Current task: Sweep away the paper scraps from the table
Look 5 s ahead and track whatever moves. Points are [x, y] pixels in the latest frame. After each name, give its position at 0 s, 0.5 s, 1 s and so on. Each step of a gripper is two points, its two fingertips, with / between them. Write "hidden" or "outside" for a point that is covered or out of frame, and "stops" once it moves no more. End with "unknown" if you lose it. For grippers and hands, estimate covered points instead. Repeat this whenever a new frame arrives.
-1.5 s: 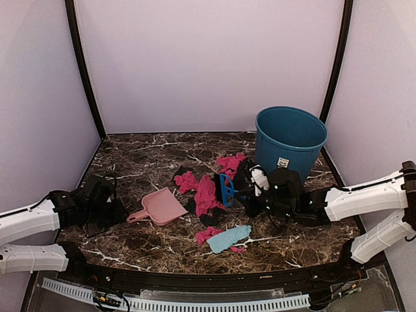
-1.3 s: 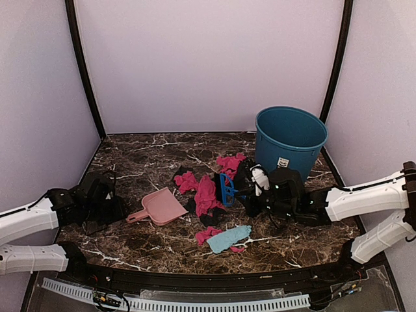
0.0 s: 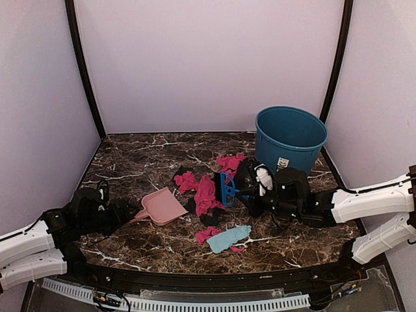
pink dustpan: [161, 207] [162, 206] [164, 206] [166, 204] [167, 204] [163, 200] [157, 193] [152, 197] [148, 200] stops
blue hand brush: [229, 190] [229, 191] [229, 191] [229, 191] [231, 192] [232, 192] [233, 191] [229, 181] [224, 172] [221, 162] [217, 151]
robot's left gripper: [123, 221]/[138, 209] [129, 223]/[137, 212] [133, 215]/[137, 206] [136, 217]/[140, 208] [141, 216]/[144, 209] [144, 210]/[145, 208] [134, 202]/[134, 200] [124, 204]/[126, 201] stops
robot's right gripper: [237, 193]/[238, 193] [237, 194]/[238, 194] [238, 195]/[239, 194] [238, 195]/[239, 194] [240, 195]/[240, 195] [241, 195]/[242, 195] [241, 194]/[242, 194] [238, 185]/[239, 185] [231, 176]/[232, 175] [230, 163]/[230, 163] [224, 153]/[225, 152]

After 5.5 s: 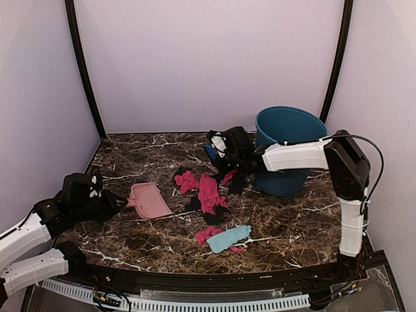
pink dustpan: [148, 201] [152, 199] [154, 197] [152, 198] [148, 200] [147, 201] [151, 200] [158, 200] [163, 204] [164, 209] [166, 211]
blue hand brush: [214, 155] [203, 164] [184, 169] [175, 180] [173, 175] [176, 166] [177, 182] [171, 184] [188, 163] [209, 179] [205, 201]
large pink paper scrap: [210, 194] [209, 194] [206, 196] [207, 205] [205, 207] [205, 207] [205, 208] [205, 208] [206, 208] [203, 208] [193, 209]
crumpled pink paper scrap: [187, 181] [185, 182] [178, 185] [172, 199] [168, 204] [169, 203] [169, 203] [169, 206] [173, 213] [175, 219] [175, 221]
black paper scrap: [182, 173] [181, 173] [172, 175] [165, 186] [165, 189] [169, 190] [164, 191] [157, 197] [166, 201] [166, 205] [163, 206]
small black paper scrap: [193, 204] [193, 206] [195, 209] [202, 220] [204, 223] [204, 223] [204, 223] [204, 223] [206, 224] [204, 225] [200, 226]
crumpled black paper scrap: [215, 215] [216, 215] [219, 213] [228, 214] [229, 213] [229, 213] [229, 213] [230, 212] [233, 209] [230, 209] [221, 209]
robot's left gripper: [124, 203]/[126, 201] [129, 200]/[132, 198] [131, 199]/[133, 197] [130, 202]/[132, 200] [125, 204]/[127, 202] [125, 206]/[127, 204] [130, 204]/[132, 202] [137, 204]/[139, 202] [140, 207]/[142, 206] [141, 212]/[143, 210] [142, 213]/[144, 212]
robot's right gripper: [219, 158]/[220, 158] [206, 164]/[207, 163] [191, 170]/[191, 169] [182, 184]/[182, 183] [181, 169]/[182, 168] [184, 169]/[185, 168] [185, 185]/[186, 184] [180, 187]/[180, 186] [197, 164]/[198, 163] [225, 188]/[226, 188] [213, 204]/[214, 203]

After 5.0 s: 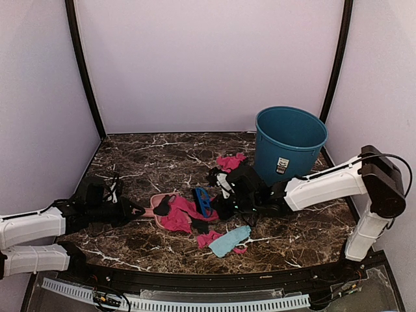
pink dustpan: [166, 211] [167, 212] [168, 213] [167, 213] [162, 214] [158, 214] [159, 211] [159, 205] [158, 198] [157, 200] [151, 208]
blue hand brush: [205, 202] [186, 202] [190, 196] [203, 186] [207, 205] [195, 192] [185, 194] [177, 191] [182, 179] [196, 182] [200, 210]
large pink paper scrap: [193, 209] [181, 209] [177, 207] [176, 203] [172, 204] [168, 203] [166, 205] [166, 205] [175, 204] [183, 205] [182, 207]
crumpled pink paper scrap: [176, 221] [176, 223] [177, 223] [176, 223] [172, 225] [169, 224] [170, 222] [170, 220] [175, 219] [185, 221] [186, 222]
black paper scrap: [163, 206] [162, 211] [163, 214] [163, 215] [158, 216] [155, 216] [155, 215] [153, 213] [154, 213] [166, 216] [167, 217]
small black paper scrap: [200, 226] [199, 226] [198, 226] [197, 228] [194, 229] [190, 229] [191, 227] [192, 224] [197, 220] [204, 220] [205, 220]
crumpled black paper scrap: [221, 209] [209, 209] [209, 209] [211, 209] [208, 206] [204, 202] [204, 202] [205, 202] [207, 201] [207, 200] [206, 197]
robot's left gripper: [142, 213]/[144, 212] [144, 214]/[146, 212] [144, 212]/[146, 211] [141, 214]/[143, 212] [137, 217]/[139, 216] [133, 216]/[135, 214] [135, 213]/[137, 211] [135, 209]/[136, 208] [135, 199]/[136, 197] [131, 206]/[133, 204] [128, 213]/[130, 211]
robot's right gripper: [212, 204]/[213, 203] [193, 204]/[193, 204] [191, 201]/[191, 200] [212, 190]/[213, 189] [215, 207]/[216, 206] [200, 194]/[201, 193] [188, 197]/[188, 197] [183, 192]/[184, 191] [185, 183]/[186, 183] [208, 177]/[209, 177] [208, 212]/[209, 211]

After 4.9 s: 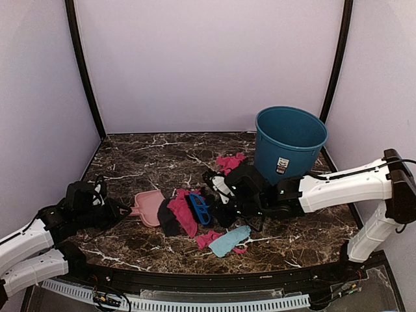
pink dustpan: [151, 208] [150, 208] [155, 209] [155, 209] [156, 209] [158, 208] [158, 207] [157, 208] [160, 209] [166, 208] [169, 205]
blue hand brush: [201, 209] [192, 217] [191, 204] [195, 187] [201, 177] [202, 178] [206, 172] [194, 177] [187, 191] [183, 194] [183, 181]
large pink paper scrap: [183, 207] [179, 205] [177, 193] [178, 196] [181, 196] [183, 196] [183, 196] [182, 196] [176, 200] [172, 202] [172, 199]
crumpled pink paper scrap: [187, 222] [179, 221] [177, 208] [179, 209] [182, 211] [183, 211] [183, 211] [183, 211] [179, 213] stops
black paper scrap: [168, 218] [164, 213] [163, 202] [161, 203] [163, 202] [164, 201] [164, 201] [164, 202] stops
small black paper scrap: [205, 220] [197, 219] [196, 213] [197, 212] [197, 211] [199, 211] [199, 211] [198, 212] [195, 216] stops
crumpled black paper scrap: [207, 198] [204, 196] [202, 189] [206, 191] [209, 193] [211, 191] [215, 186] [215, 182] hidden hidden hidden
robot's left gripper: [128, 213]/[130, 211] [128, 212]/[131, 210] [131, 213]/[133, 211] [131, 213]/[133, 211] [132, 211]/[134, 210] [134, 211]/[137, 209] [133, 209]/[136, 208] [132, 210]/[135, 208] [136, 211]/[138, 210] [143, 210]/[145, 208] [143, 206]/[145, 205]
robot's right gripper: [209, 210]/[210, 209] [199, 217]/[200, 216] [198, 204]/[199, 203] [202, 186]/[203, 185] [212, 181]/[214, 181] [206, 185]/[207, 184] [213, 176]/[214, 176] [201, 181]/[202, 180] [193, 195]/[193, 194] [189, 197]/[190, 196] [190, 183]/[191, 182]

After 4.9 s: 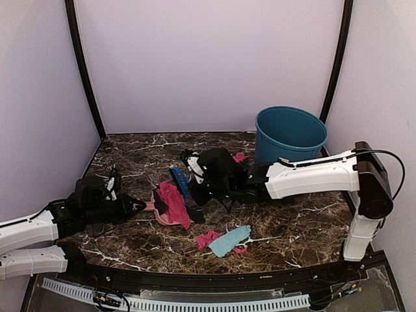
pink dustpan: [169, 206] [171, 200] [174, 202] [177, 196] [180, 181] [186, 161] [198, 139] [218, 123] [243, 111] [267, 115] [277, 110]
blue hand brush: [183, 182] [186, 178] [189, 185] [191, 181] [195, 165] [201, 145] [209, 125] [223, 109] [244, 96] [275, 105] [294, 110]
large pink paper scrap: [172, 200] [175, 193] [181, 194] [182, 189] [182, 172] [185, 151] [194, 129] [212, 111] [235, 98] [262, 107] [279, 111]
crumpled pink paper scrap: [179, 216] [186, 209] [190, 212] [195, 205] [199, 189] [201, 169] [208, 149] [222, 133] [242, 120] [269, 126] [285, 128]
black paper scrap: [160, 202] [164, 201] [168, 203] [172, 198] [175, 183] [179, 163] [186, 139] [200, 118] [225, 106] [254, 113] [268, 115]
small black paper scrap: [196, 215] [199, 213] [207, 216] [211, 208] [215, 195] [220, 189] stops
robot's left gripper: [143, 207]/[145, 205] [145, 202]/[146, 201] [147, 205]/[149, 203] [151, 201]/[152, 199] [153, 183]/[153, 181] [158, 163]/[158, 161] [169, 143]/[169, 141] [188, 124]/[189, 121] [213, 111]/[214, 108] [242, 112]/[243, 110] [252, 105]/[254, 104]
robot's right gripper: [189, 185]/[190, 184] [194, 181]/[195, 180] [195, 187]/[196, 186] [197, 183]/[198, 182] [203, 167]/[204, 166] [209, 148]/[210, 147] [216, 132]/[217, 131] [229, 115]/[230, 115] [252, 105]/[254, 105] [281, 112]/[283, 111] [298, 118]/[300, 118]

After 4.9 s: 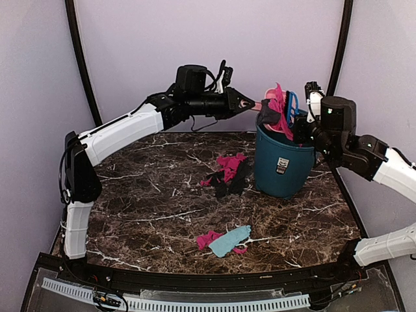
pink dustpan: [278, 110] [276, 108] [274, 113] [272, 104] [247, 84] [202, 113] [172, 161] [167, 193] [169, 213] [173, 225] [176, 230]
blue hand brush: [293, 110] [299, 107] [287, 102] [282, 100] [269, 99] [242, 118] [227, 145] [229, 173] [239, 195] [247, 199] [255, 210]
black paper scrap: [268, 113] [268, 127] hidden hidden hidden hidden hidden hidden hidden hidden hidden
robot's left gripper: [252, 106]/[254, 105] [250, 102]/[253, 102] [250, 108]/[253, 108] [250, 100]/[253, 100] [225, 76]/[228, 76] [173, 115]/[176, 114] [144, 164]/[147, 163] [141, 190]/[144, 189] [143, 207]/[146, 206] [146, 219]/[148, 218] [148, 221]/[150, 220]
robot's right gripper: [297, 116]/[298, 116] [304, 116]/[305, 116] [297, 105]/[299, 105] [289, 107]/[290, 107] [282, 103]/[283, 103] [250, 122]/[251, 122] [238, 149]/[239, 148] [238, 176]/[239, 175] [248, 196]/[249, 196] [255, 200]/[256, 199] [258, 208]/[259, 208]

